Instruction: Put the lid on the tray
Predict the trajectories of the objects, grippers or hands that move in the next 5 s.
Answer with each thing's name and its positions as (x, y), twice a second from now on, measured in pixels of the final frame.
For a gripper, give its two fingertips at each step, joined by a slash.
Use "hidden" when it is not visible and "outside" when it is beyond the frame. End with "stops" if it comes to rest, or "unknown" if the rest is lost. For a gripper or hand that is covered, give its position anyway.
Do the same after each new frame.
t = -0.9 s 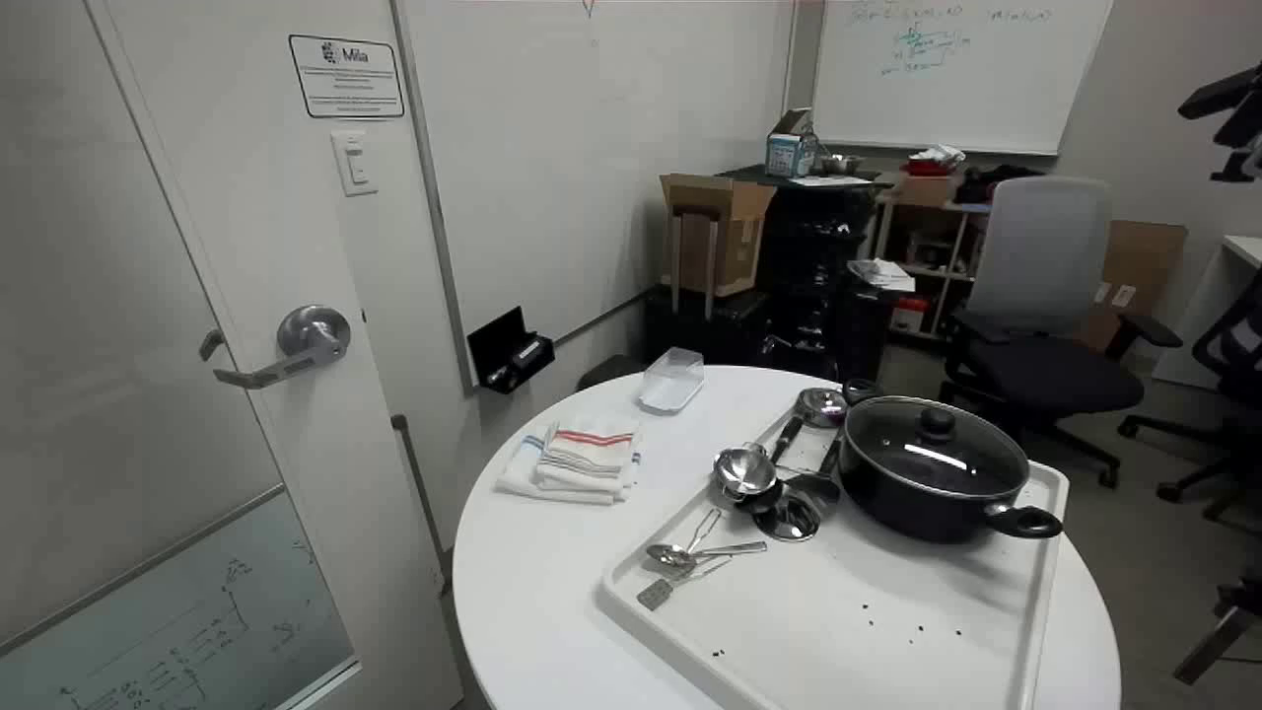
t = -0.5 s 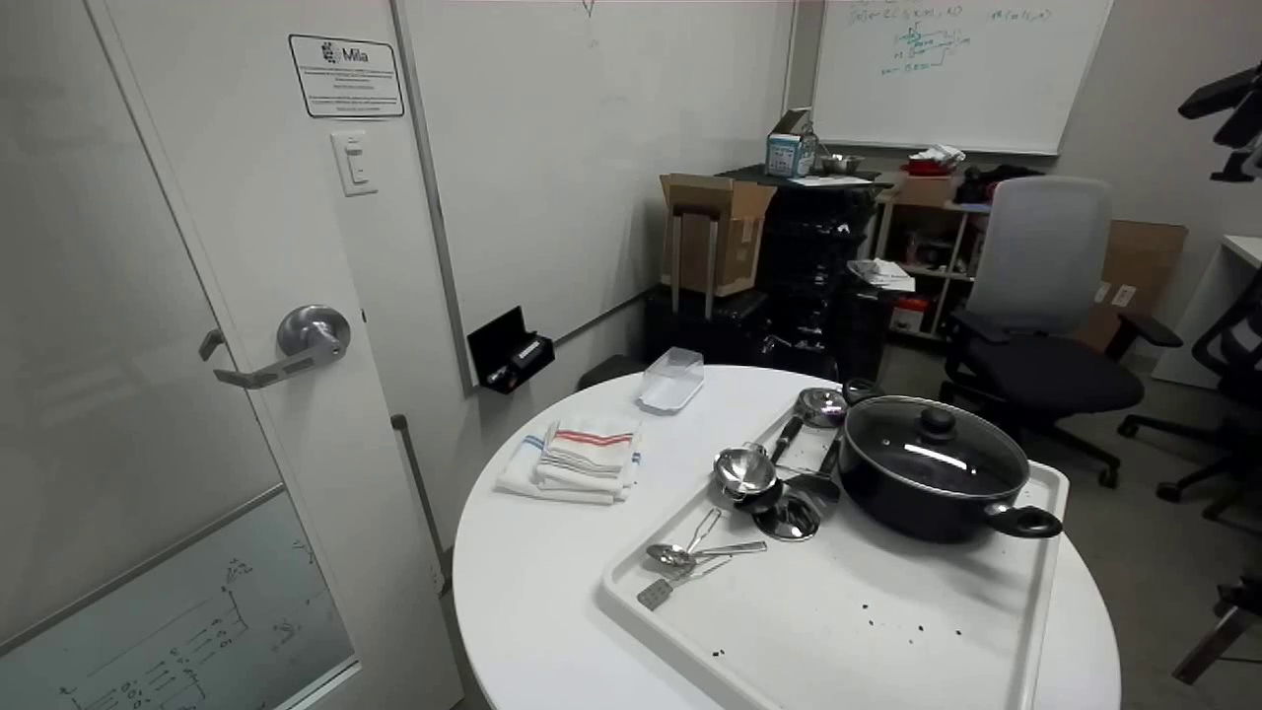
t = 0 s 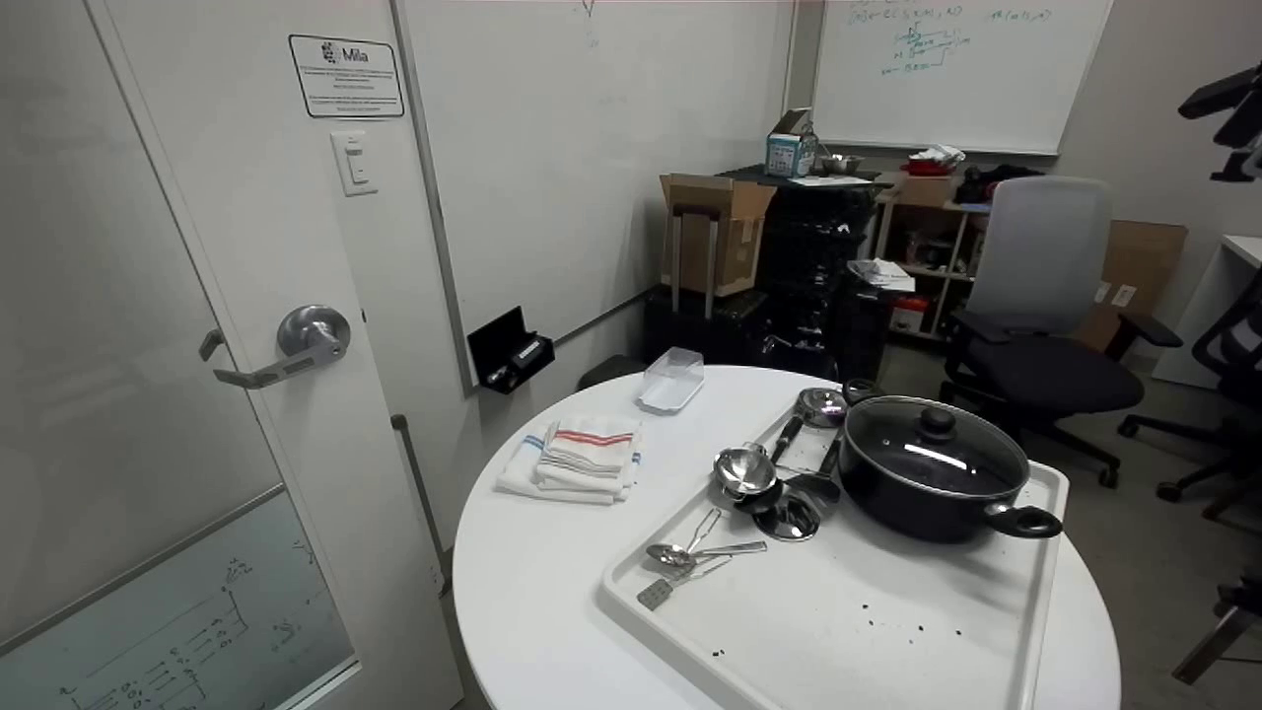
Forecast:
gripper: (1221, 141)/(1247, 171) (1189, 177)/(1208, 207) (1092, 230)/(1088, 252) (1022, 286)/(1002, 304) (986, 321)/(953, 338) (971, 352)/(933, 368) (969, 369)/(928, 386) (969, 393)/(929, 411) (962, 407)/(922, 426) (952, 415)/(921, 430) (945, 418)/(924, 428)

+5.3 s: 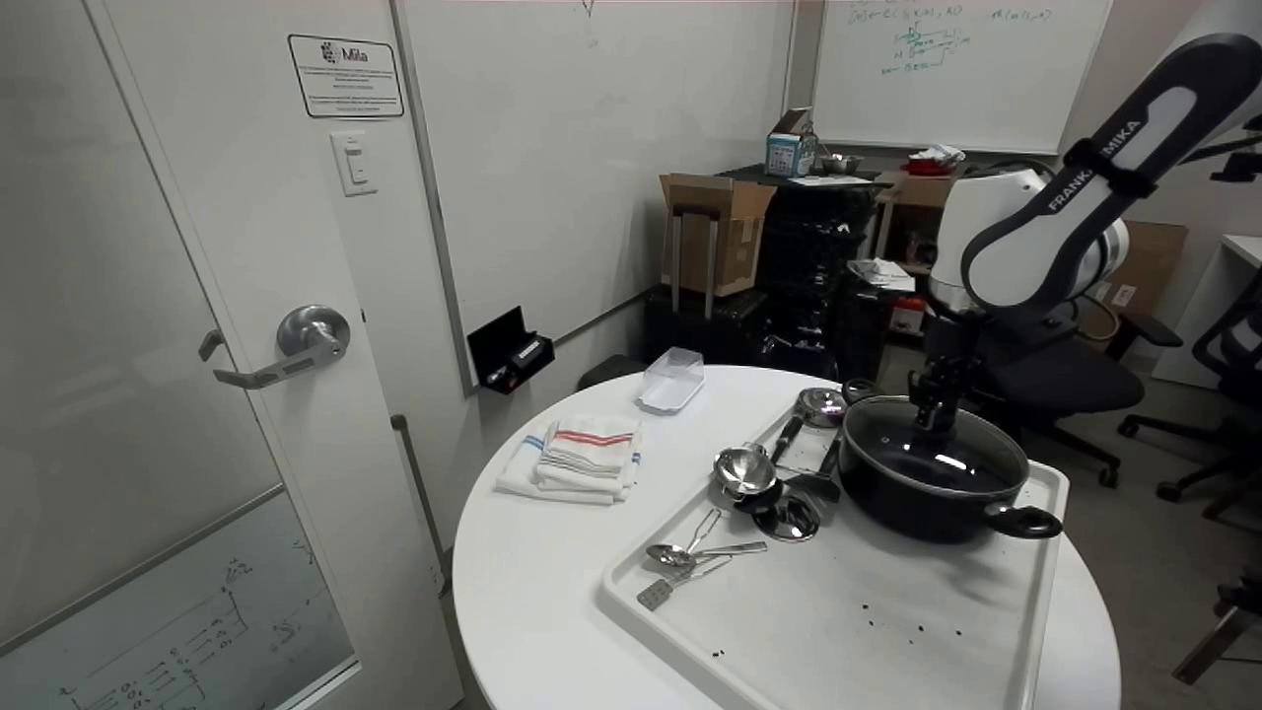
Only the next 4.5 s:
glass pot lid with black knob: (937, 446) (933, 436) (929, 439) (931, 478) (936, 531) (932, 564) (904, 579) (864, 585) (850, 583) (850, 588)
gripper: (946, 417)/(925, 426) (942, 403)/(922, 413) (937, 407)/(918, 419) (932, 439)/(920, 460) (928, 483)/(926, 513) (923, 513)/(927, 549) (900, 539)/(905, 576) (857, 540)/(863, 574) (845, 542)/(852, 573) (844, 546)/(853, 577)

